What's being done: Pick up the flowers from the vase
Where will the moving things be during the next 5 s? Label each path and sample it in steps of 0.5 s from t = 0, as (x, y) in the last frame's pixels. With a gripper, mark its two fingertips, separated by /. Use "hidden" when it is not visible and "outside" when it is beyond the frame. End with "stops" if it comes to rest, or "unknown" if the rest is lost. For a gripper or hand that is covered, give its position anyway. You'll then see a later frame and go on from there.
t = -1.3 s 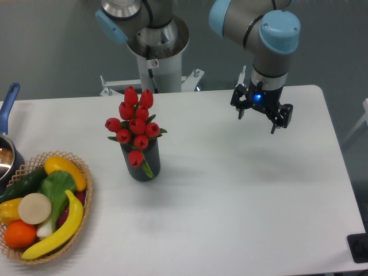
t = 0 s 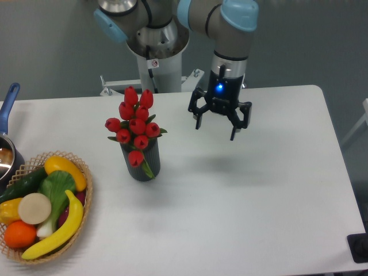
red tulip bouquet: (136, 128) (136, 128) (136, 128) (136, 128) (136, 128) (131, 129) (129, 124) (134, 115) (141, 105) (157, 94) (193, 100)
gripper: (229, 138)/(198, 128) (209, 132)/(178, 120) (176, 132)/(147, 116) (161, 133)/(134, 114) (157, 138)/(131, 117) (137, 135)/(131, 129) (134, 128)/(134, 128) (134, 118)/(134, 118) (146, 107)/(146, 107) (159, 96)/(159, 96) (176, 88)/(176, 88)

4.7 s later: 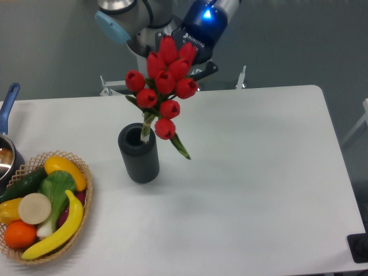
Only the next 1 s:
red tulip bouquet: (162, 90) (208, 105) (251, 135)
gripper: (162, 95)/(162, 95) (186, 92)/(186, 92) (249, 122)/(249, 122)

